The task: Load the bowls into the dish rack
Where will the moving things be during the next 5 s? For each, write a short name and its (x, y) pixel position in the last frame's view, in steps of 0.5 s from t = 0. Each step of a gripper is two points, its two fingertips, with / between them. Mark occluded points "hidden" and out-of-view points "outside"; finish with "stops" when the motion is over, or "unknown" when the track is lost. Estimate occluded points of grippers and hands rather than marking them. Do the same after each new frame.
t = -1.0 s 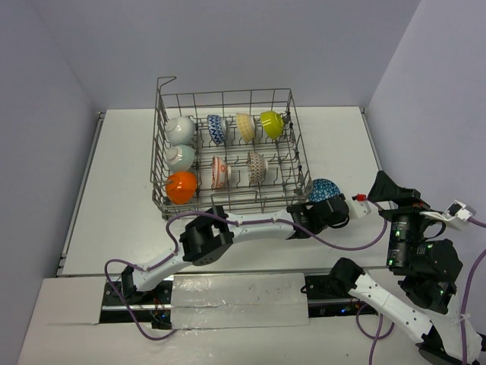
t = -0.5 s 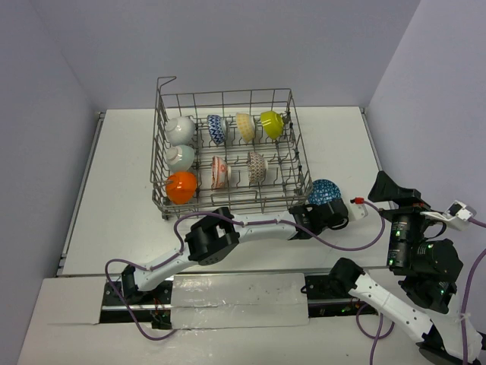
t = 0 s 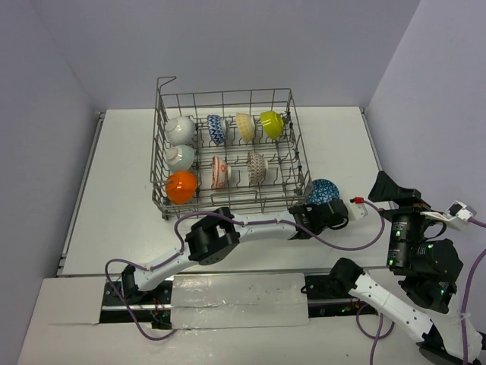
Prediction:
patterned bowl with blue interior: (323, 193) (322, 198) (323, 201) (325, 203) (336, 201) (335, 193) (315, 170) (285, 140) (287, 144) (291, 146) (292, 137)
robot's left gripper: (329, 208)/(330, 210) (330, 212)/(330, 212) (331, 217)/(331, 217) (328, 224)/(328, 224) (347, 223)/(347, 223) (346, 214)/(346, 214) (323, 184)/(323, 184) (278, 138)/(278, 138) (286, 141)/(286, 141) (291, 143)/(291, 143) (292, 133)/(292, 133)

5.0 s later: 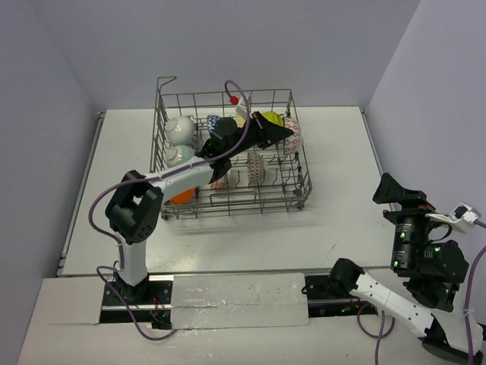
patterned bowl with blue interior: (292, 135) (288, 153) (287, 154) (286, 154) (285, 156) (283, 164) (282, 169) stops
robot's left gripper: (292, 131)/(292, 131) (289, 144)/(289, 144) (284, 149)/(284, 149) (284, 146)/(284, 146) (284, 149)/(284, 149) (282, 155)/(283, 154) (278, 162)/(279, 161) (277, 163)/(280, 160) (270, 155)/(277, 151) (262, 148)/(271, 144) (216, 122)/(228, 120)
robot's right gripper: (383, 171)/(404, 188) (383, 171)/(404, 188) (383, 171)/(404, 188) (382, 171)/(403, 188) (382, 172)/(403, 189) (383, 173)/(404, 189) (383, 173)/(404, 190) (384, 173)/(404, 190) (384, 173)/(404, 190) (379, 172)/(400, 188) (308, 167)/(340, 169)

